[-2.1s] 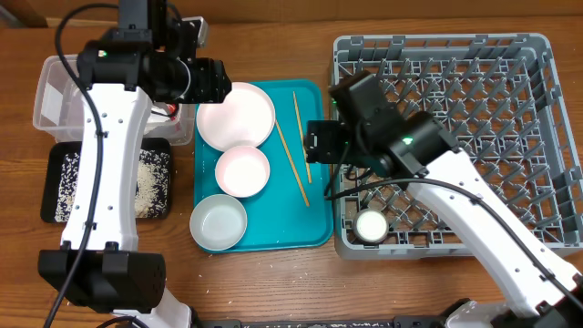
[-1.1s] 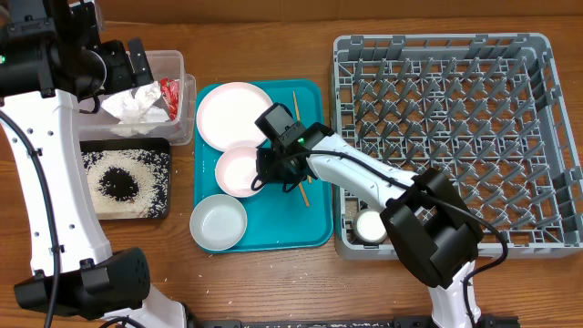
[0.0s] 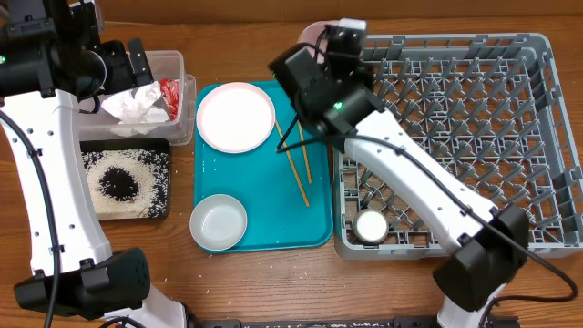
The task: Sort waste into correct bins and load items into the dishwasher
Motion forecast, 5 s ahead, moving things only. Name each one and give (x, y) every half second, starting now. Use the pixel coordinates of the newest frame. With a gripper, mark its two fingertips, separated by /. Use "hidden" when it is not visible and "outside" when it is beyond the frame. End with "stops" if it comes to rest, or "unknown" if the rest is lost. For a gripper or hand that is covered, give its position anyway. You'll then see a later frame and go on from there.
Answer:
small pink bowl: (324, 46) (388, 42) (388, 47) (382, 54) (370, 69) (360, 84) (356, 93) stops
grey bowl: (219, 222) (219, 222) (219, 222) (219, 222) (219, 222) (219, 222) (219, 222) (219, 222) (219, 222) (221, 221) (230, 213)
robot's right gripper: (364, 62)/(365, 62) (412, 53)/(412, 53) (406, 58)/(406, 58) (402, 61)/(402, 61) (398, 67)/(399, 67) (350, 86)/(375, 79) (287, 109)/(321, 99) (235, 210)/(260, 196) (243, 211)/(256, 203) (243, 214)/(259, 205) (254, 206)/(254, 206)

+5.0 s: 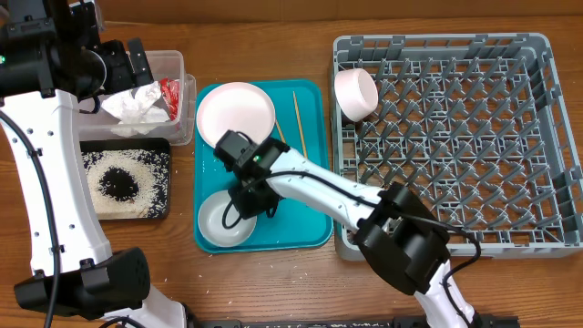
grey bowl: (227, 219) (287, 144) (367, 105) (393, 104) (391, 112) (390, 121) (394, 121) (406, 97) (410, 88) (408, 100) (398, 116)
robot's right gripper: (254, 209)/(254, 208) (320, 119)/(320, 119) (404, 105)/(405, 105) (427, 107)/(428, 107) (417, 117)/(417, 117) (413, 123)/(413, 123) (418, 117)/(418, 117) (426, 90)/(426, 90) (441, 94)/(441, 94) (436, 104)/(436, 104) (420, 120)/(421, 120)

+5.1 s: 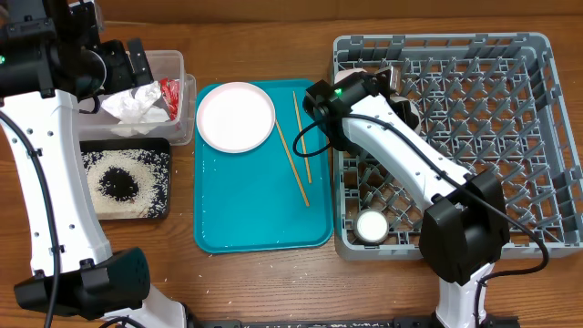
grey bowl: (395, 119) (394, 121) (398, 122) (404, 110) (410, 96) (406, 103) (393, 114) (383, 123) (374, 133) (363, 146) (362, 158)
robot's right gripper: (419, 121)/(419, 121) (416, 126)/(417, 126) (423, 123)/(423, 123) (425, 119)/(425, 119) (433, 96)/(434, 96) (431, 99)/(431, 99) (408, 112)/(408, 112) (400, 122)/(400, 122) (395, 134)/(405, 130) (377, 142)/(401, 127) (352, 119)/(382, 111)

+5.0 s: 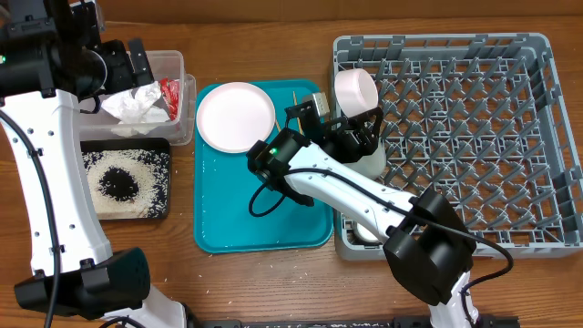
pink plate: (236, 117) (236, 117) (236, 117) (236, 117) (236, 117) (242, 99) (249, 81) (280, 69) (350, 65) (420, 61) (421, 78)
robot's right gripper: (352, 119)/(382, 111) (317, 103)/(360, 103) (230, 80)/(272, 72) (255, 118)/(273, 118) (264, 140)/(274, 141) (272, 144)/(272, 144) (280, 124)/(280, 124) (361, 30)/(362, 30) (449, 56)/(450, 56) (465, 75)/(465, 75) (451, 89)/(451, 90)

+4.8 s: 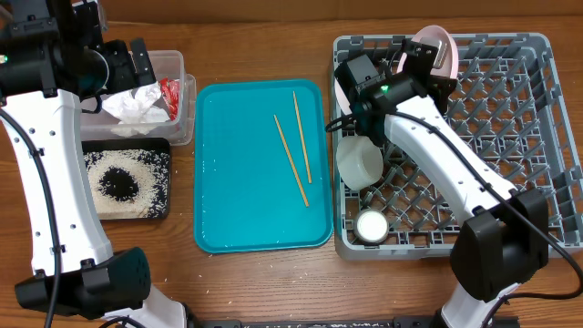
pink plate: (427, 69) (413, 91) stops
robot's right gripper: (455, 87)/(455, 87) (429, 89)/(450, 94) (380, 83)/(413, 81) (340, 87)/(367, 84) (282, 152)/(301, 144) (276, 162)/(291, 156) (279, 163)/(290, 159) (286, 142)/(297, 137) (290, 146)/(302, 141) (291, 150)/(292, 150) (286, 133)/(286, 133)

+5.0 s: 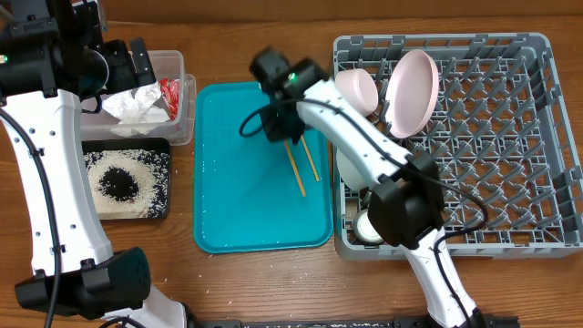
wooden chopstick: (302, 136) (314, 117) (376, 151) (386, 168) (396, 185) (393, 191) (393, 191) (393, 191) (393, 191) (393, 191) hidden
wooden chopstick: (289, 151) (302, 137) (302, 137) (302, 137) (302, 137) (302, 137) (302, 137) (299, 138) (295, 139) (284, 147) (286, 114)
robot's right gripper: (286, 133)/(286, 133) (313, 102)/(313, 102) (375, 126)/(375, 126) (405, 148)/(405, 148) (402, 162)/(415, 159) (338, 108)/(355, 103) (292, 133)/(307, 126) (295, 143)/(309, 136) (297, 147)/(309, 142) (290, 157)/(290, 157) (293, 124)/(293, 124)

